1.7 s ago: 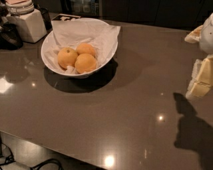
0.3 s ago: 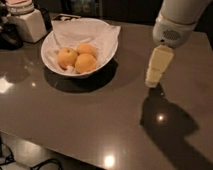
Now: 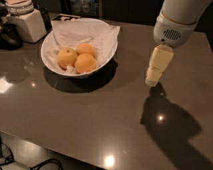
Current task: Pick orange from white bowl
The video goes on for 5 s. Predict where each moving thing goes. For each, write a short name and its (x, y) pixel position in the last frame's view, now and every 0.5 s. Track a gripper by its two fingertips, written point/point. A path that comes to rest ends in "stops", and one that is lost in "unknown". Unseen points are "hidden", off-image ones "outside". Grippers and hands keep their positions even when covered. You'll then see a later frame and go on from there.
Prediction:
robot gripper with yellow fingers: (151, 84)/(161, 36) (125, 72)/(135, 27) (110, 68)/(120, 24) (101, 67)/(112, 24) (93, 66)/(105, 25) (86, 64)/(99, 27) (78, 62)/(92, 29) (75, 63)/(93, 34) (73, 65)/(94, 38) (73, 66)/(94, 42) (73, 67)/(94, 44)

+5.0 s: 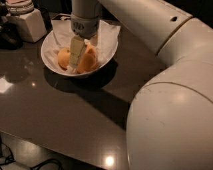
orange: (86, 63) (86, 63) (86, 63) (86, 63) (86, 63) (86, 63) (86, 63) (86, 62) (83, 59) (80, 56) (79, 54)
robot gripper with yellow fingers: (73, 67)/(94, 44) (75, 67)/(94, 48) (76, 67)/(95, 51) (75, 70)/(94, 53) (77, 71)/(95, 56) (79, 72)/(95, 58) (81, 72)/(94, 58) (81, 72)/(94, 58) (79, 69)/(92, 55) (77, 65)/(89, 52) (76, 65)/(88, 50)

